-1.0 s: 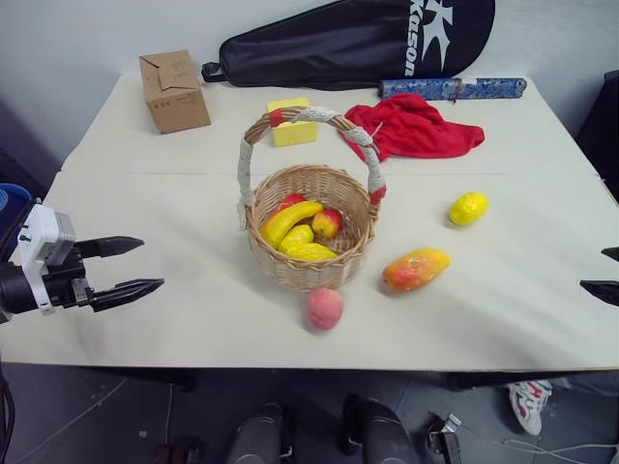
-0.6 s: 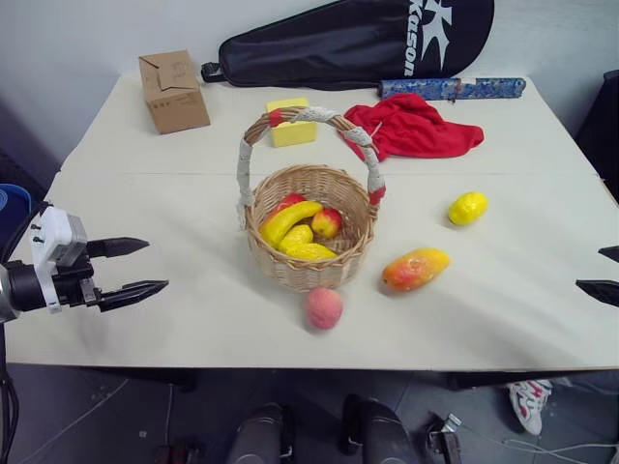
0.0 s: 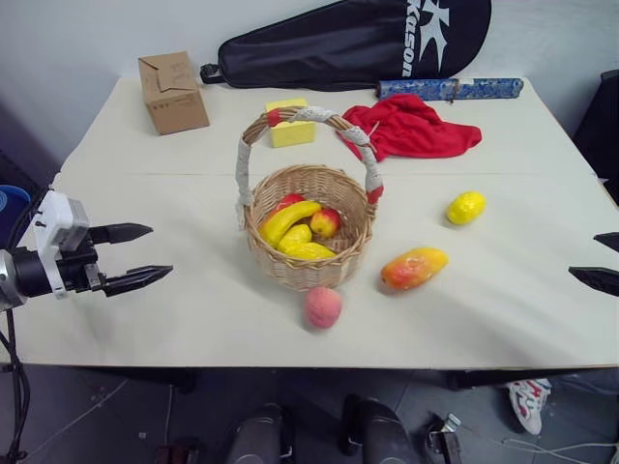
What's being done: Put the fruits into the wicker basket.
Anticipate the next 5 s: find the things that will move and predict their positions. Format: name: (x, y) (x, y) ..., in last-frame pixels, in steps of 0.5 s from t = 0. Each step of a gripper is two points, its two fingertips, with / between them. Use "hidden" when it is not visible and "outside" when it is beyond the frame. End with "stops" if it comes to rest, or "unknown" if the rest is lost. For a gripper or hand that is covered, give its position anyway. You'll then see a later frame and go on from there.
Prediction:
pink peach: (324, 307) (315, 305) (315, 305) (314, 304) (309, 188) (327, 224) (325, 225) (324, 225) (321, 225) (326, 224) (314, 224)
red-yellow mango: (416, 269) (405, 265) (405, 265) (405, 265) (398, 263) (402, 265) (396, 261) (376, 250) (292, 192) (286, 224) (276, 225)
yellow lemon: (467, 208) (455, 204) (455, 204) (455, 204) hidden (451, 203) (445, 201) (442, 199) hidden (445, 199) (432, 197)
wicker basket: (310, 208) (299, 207) (299, 207) (299, 204) (287, 204) (296, 203) (289, 202) (284, 202) (282, 201) (287, 201) (274, 203)
left gripper: (153, 229)/(173, 268) (230, 263)/(226, 324) (243, 268)/(234, 330) (242, 257)/(237, 318) (251, 243)/(249, 303) (250, 230)/(250, 290) (251, 221)/(251, 281) (250, 213)/(250, 273) (247, 204)/(250, 265) (243, 207)/(248, 266) (249, 202)/(253, 262)
right gripper: (593, 237)/(568, 269) (415, 263)/(421, 323) (318, 280)/(317, 332) (308, 287)/(303, 322) (302, 169)/(288, 207) (388, 198)/(374, 246) (385, 226)/(380, 263) (369, 234)/(367, 267) (296, 174)/(279, 218) (390, 147)/(368, 188) (444, 189)/(421, 206)

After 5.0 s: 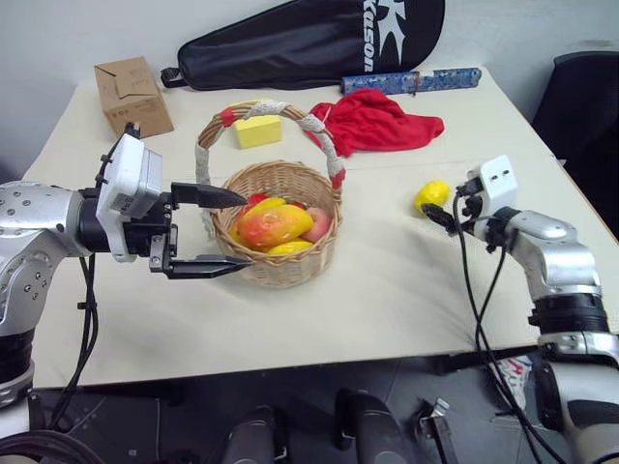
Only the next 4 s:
pink peach: (314, 224) (317, 224) (312, 225) (313, 225) (312, 225) (322, 224) (395, 219) (467, 214) (497, 220)
red-yellow mango: (276, 225) (278, 225) (274, 225) (275, 225) (273, 226) (284, 224) (360, 208) (436, 191) (470, 191)
yellow lemon: (432, 197) (434, 198) (368, 218) (280, 189) (278, 187) (302, 189) (389, 187) (476, 185) (514, 192)
wicker basket: (274, 203) (276, 202) (271, 203) (271, 203) (270, 203) (282, 202) (366, 189) (451, 176) (488, 179)
left gripper: (249, 202)/(253, 262) (248, 190)/(255, 252) (247, 169)/(257, 234) (248, 168)/(259, 233) (247, 170)/(258, 233) (250, 160)/(262, 225) (258, 160)/(268, 221) (265, 159)/(275, 218) (274, 160)/(281, 219)
right gripper: (444, 189)/(421, 206) (438, 184)/(415, 193) (368, 194)/(353, 225) (283, 170)/(261, 206) (301, 169)/(281, 214) (364, 156)/(338, 183) (439, 157)/(419, 174) (514, 157)/(501, 165) (542, 167)/(528, 173)

